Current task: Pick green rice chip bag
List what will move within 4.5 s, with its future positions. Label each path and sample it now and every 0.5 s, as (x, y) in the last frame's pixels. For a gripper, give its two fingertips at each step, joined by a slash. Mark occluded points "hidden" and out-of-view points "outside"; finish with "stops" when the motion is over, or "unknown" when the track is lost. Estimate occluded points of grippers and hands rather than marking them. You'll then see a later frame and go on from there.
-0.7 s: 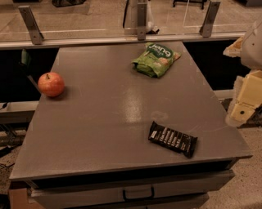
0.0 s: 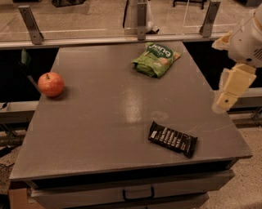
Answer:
green rice chip bag: (156, 60) (156, 60) (156, 60) (156, 60) (156, 60) (156, 60) (154, 58) (152, 56) (151, 54) (142, 49)
robot gripper: (217, 110)/(213, 46) (186, 92)/(190, 40) (175, 86)/(182, 38) (167, 84)/(177, 38) (152, 80)/(165, 40) (147, 76)/(159, 44) (146, 70)/(155, 47) (147, 63)/(153, 49) (148, 56)/(150, 51) (143, 47)/(145, 42)

